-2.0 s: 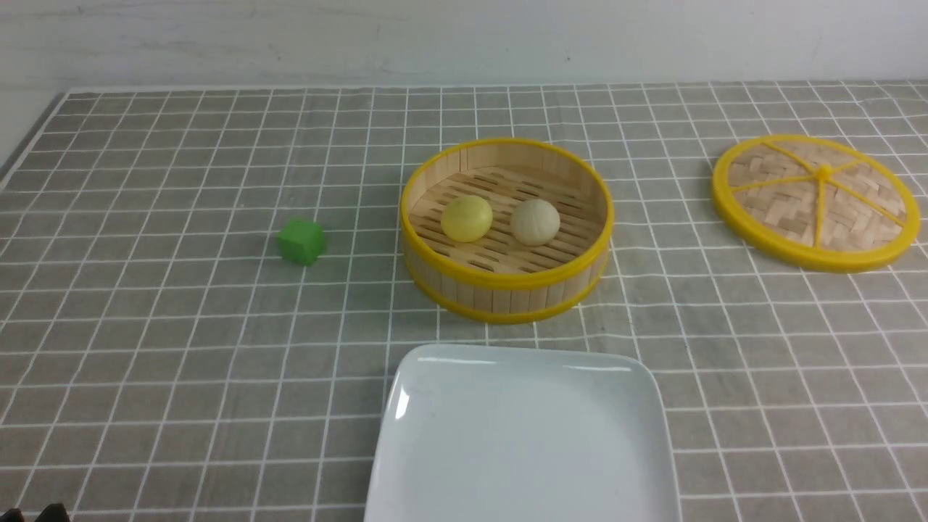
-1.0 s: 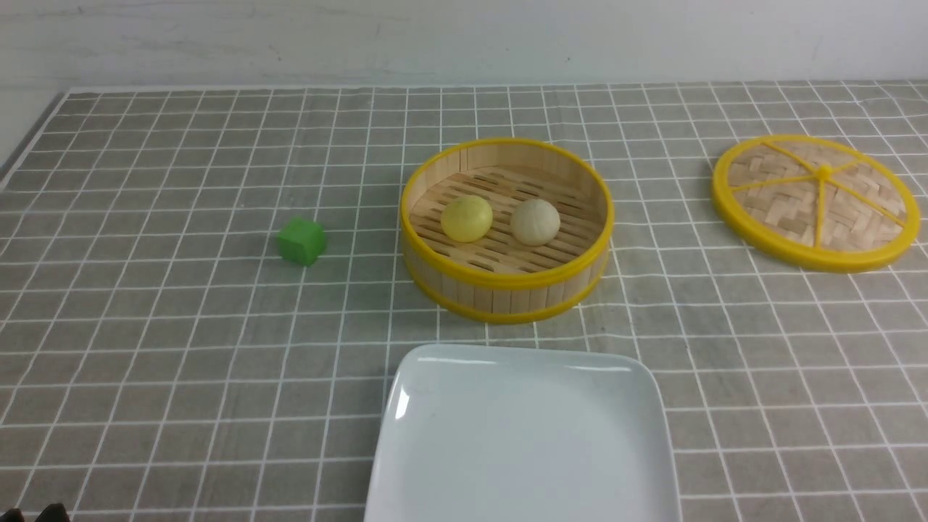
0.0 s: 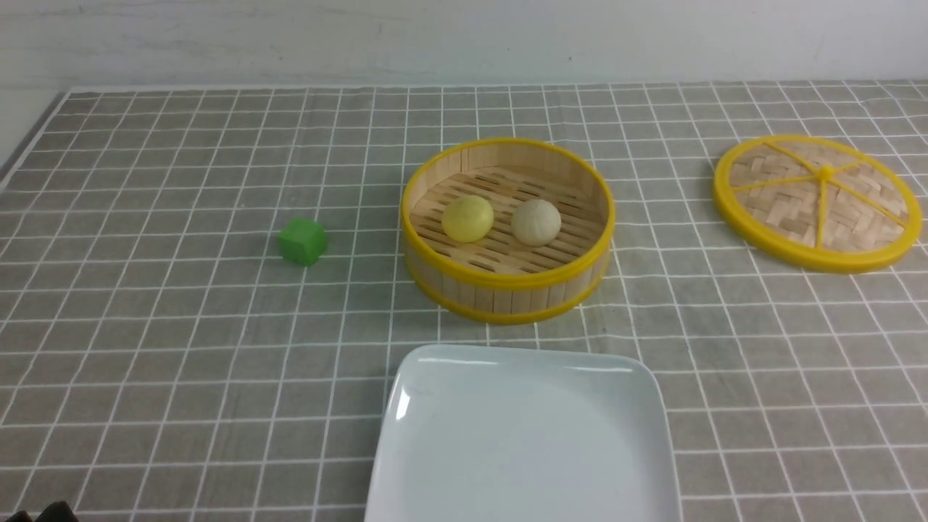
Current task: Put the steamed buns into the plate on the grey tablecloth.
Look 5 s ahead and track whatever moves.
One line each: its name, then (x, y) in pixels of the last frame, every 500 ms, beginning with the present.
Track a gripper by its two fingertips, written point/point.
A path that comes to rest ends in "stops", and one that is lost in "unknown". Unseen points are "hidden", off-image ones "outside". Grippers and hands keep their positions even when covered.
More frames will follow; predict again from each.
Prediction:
white steamed bun: (535, 222) (535, 222) (535, 222) (535, 222) (535, 222) (535, 222) (548, 164) (616, 468) (607, 481) stops
robot's left gripper: outside outside outside outside outside outside outside outside outside/(64, 521) outside/(102, 513) (88, 488)/(88, 488)
robot's right gripper: outside (861, 439)/(862, 439) (624, 261)/(629, 260) (489, 174)/(523, 168) (525, 207)/(560, 197) (539, 217)/(545, 215) (552, 155)/(557, 154) (615, 455)/(620, 452) (585, 484)/(635, 459) (822, 343)/(823, 343) (925, 411)/(925, 411)

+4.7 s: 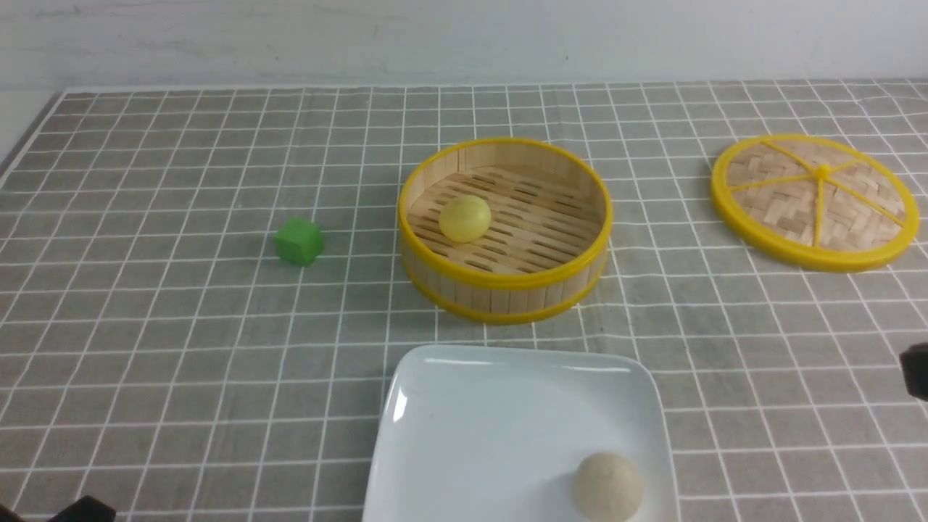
yellow steamed bun: (467, 219) (467, 219) (467, 219) (467, 219) (471, 215) (479, 208) (485, 235) (489, 397) (491, 459) stops
robot's left gripper: outside/(98, 518) (154, 395)/(155, 395) (450, 223)/(480, 216) (471, 167)/(506, 167) (458, 186)/(493, 186) (453, 217)/(486, 217) (488, 160)/(490, 159) (462, 392)/(466, 393) (475, 434)/(500, 442) (438, 347)/(493, 364) (401, 320)/(403, 321)
robot's right gripper: (909, 369)/(909, 369) (923, 409)/(924, 408) outside outside outside outside outside outside outside outside outside

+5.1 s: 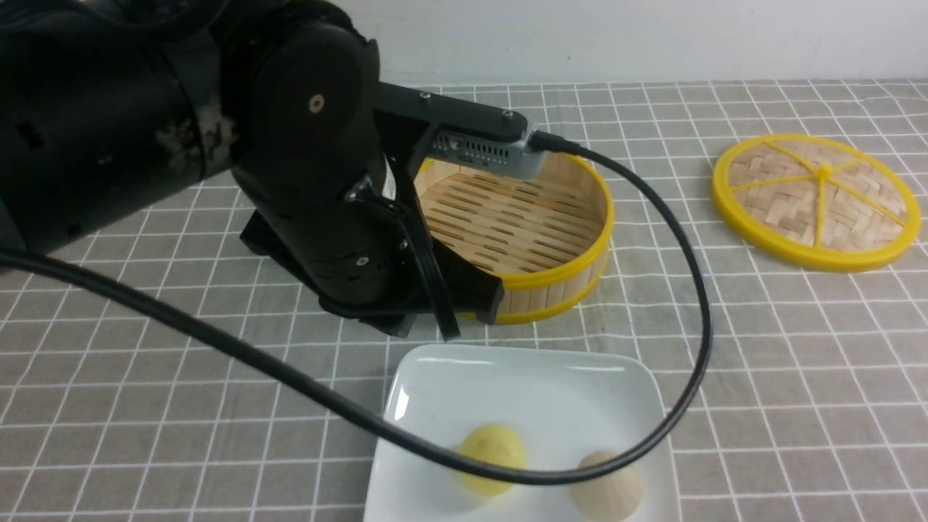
robot's left gripper: (401, 319)/(401, 319) (397, 315)/(398, 316) (381, 303)/(384, 304) (355, 278)/(358, 280) (258, 172)/(261, 173) (143, 396)/(147, 397) (197, 470)/(201, 472) (126, 481)/(132, 482) outside outside outside

